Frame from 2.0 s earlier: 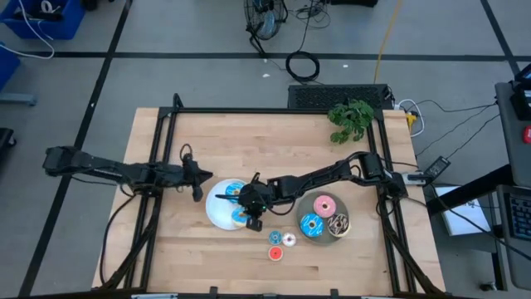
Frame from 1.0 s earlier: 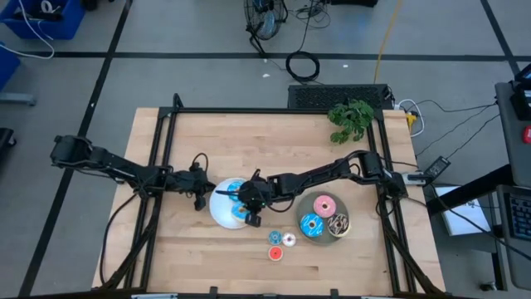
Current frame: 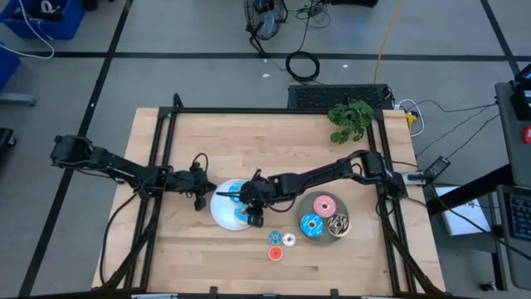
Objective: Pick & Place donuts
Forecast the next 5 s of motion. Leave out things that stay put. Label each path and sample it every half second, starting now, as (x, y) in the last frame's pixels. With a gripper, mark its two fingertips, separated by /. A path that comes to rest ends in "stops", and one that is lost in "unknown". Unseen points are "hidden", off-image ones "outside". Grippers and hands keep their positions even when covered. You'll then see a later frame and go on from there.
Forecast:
robot's left gripper: (218, 187)/(218, 188) (218, 186)/(218, 187) (220, 181)/(220, 182) (218, 173)/(219, 175) (218, 173)/(218, 175) (217, 167)/(217, 168) stops
robot's right gripper: (245, 210)/(246, 202) (249, 211)/(250, 200) (268, 213)/(268, 213) (314, 191)/(314, 191) (329, 182)/(329, 182) (330, 185)/(330, 185) (330, 186)/(330, 186) (330, 185)/(330, 185) (329, 185)/(329, 185) (320, 182)/(320, 182) (285, 210)/(285, 210)

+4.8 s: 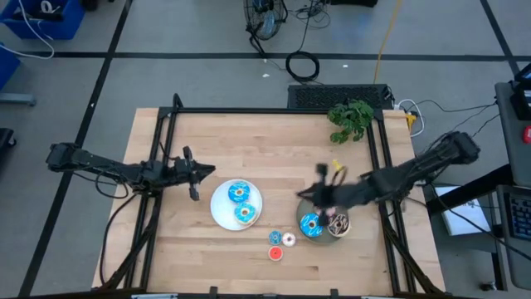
robot's right gripper: (297, 193)/(297, 193) (276, 228)/(276, 228) (281, 248)/(279, 239) (287, 255)/(285, 244) (288, 254)/(287, 243) (288, 253)/(288, 243) (290, 250)/(289, 241) (290, 245)/(289, 236) (288, 242)/(288, 239) (281, 241)/(281, 241) (264, 217)/(264, 217)

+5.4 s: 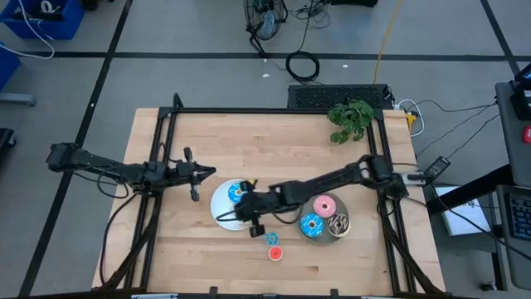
robot's left gripper: (217, 168)/(217, 170) (217, 183)/(217, 185) (216, 182)/(216, 184) (214, 186)/(214, 188) stops
robot's right gripper: (237, 210)/(237, 210) (225, 194)/(225, 194) (222, 205)/(222, 205) (222, 216)/(222, 215) (223, 218)/(222, 213) (223, 222)/(221, 213) (227, 224)/(224, 216) (256, 230)/(256, 229) (273, 226)/(273, 226) (270, 224)/(270, 224) (271, 227)/(270, 219)

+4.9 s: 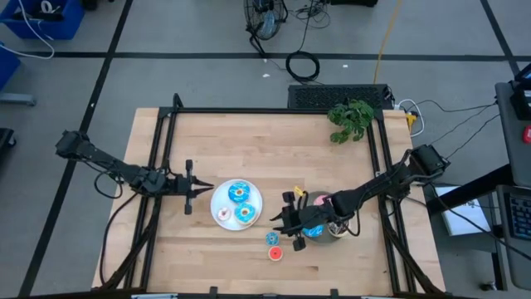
robot's left gripper: (215, 186)/(215, 188) (215, 186)/(215, 188) (215, 185)/(215, 186) (215, 195)/(214, 197) (220, 203)/(220, 204) (227, 216)/(227, 218) (229, 213)/(229, 214) (232, 213)/(231, 215) (227, 209)/(226, 211) (216, 194)/(215, 196) (216, 185)/(217, 186)
robot's right gripper: (271, 228)/(270, 221) (272, 227)/(270, 219) (274, 216)/(272, 208) (275, 203)/(274, 196) (274, 202)/(273, 194) (274, 202)/(273, 194) (274, 202)/(273, 194) (274, 202)/(273, 194) (272, 204)/(272, 196) (272, 212)/(271, 203) (267, 227)/(267, 219)

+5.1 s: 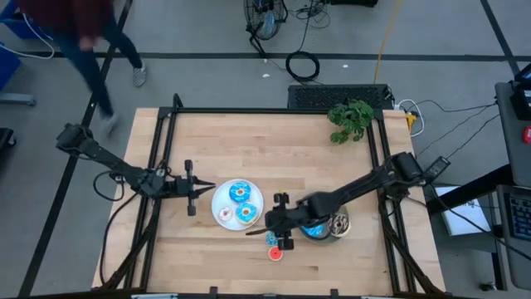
small blue donut: (272, 238) (272, 238) (272, 238) (272, 238) (271, 238) (268, 234) (262, 224) (243, 207) (228, 202) (223, 202) (223, 201)
robot's left gripper: (217, 185)/(217, 187) (218, 183)/(218, 185) (218, 184)/(218, 185) (218, 184)/(218, 186) (218, 184)/(218, 186) (218, 184)/(218, 186) (218, 184)/(218, 186) (213, 171)/(214, 173) (208, 171)/(208, 172) stops
robot's right gripper: (268, 228)/(268, 220) (266, 235)/(265, 227) (271, 238)/(270, 230) (271, 237)/(270, 230) (269, 239)/(268, 232) (267, 235)/(267, 235) (261, 223)/(261, 222) (239, 199)/(239, 199) (222, 193)/(222, 193) (222, 200)/(222, 198) (220, 200)/(219, 191)

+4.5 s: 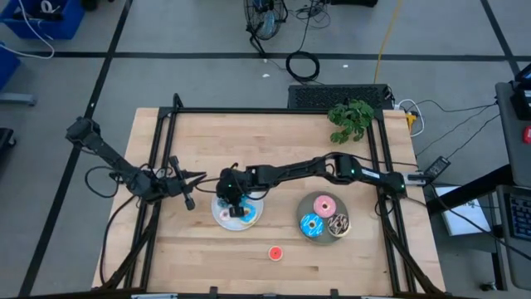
robot's left gripper: (207, 173)/(208, 175) (207, 173)/(208, 175) (207, 174)/(208, 176) (208, 174)/(208, 176) (213, 183)/(213, 184) (218, 184)/(219, 186) (232, 210)/(232, 212) (232, 224)/(232, 226) (231, 219)/(231, 220) (229, 218)/(230, 220) (226, 214)/(226, 216)
robot's right gripper: (222, 200)/(222, 198) (220, 200)/(219, 191) (226, 203)/(225, 195) (253, 219)/(253, 219) (270, 207)/(270, 207) (291, 199)/(291, 199) (299, 186)/(299, 186) stops

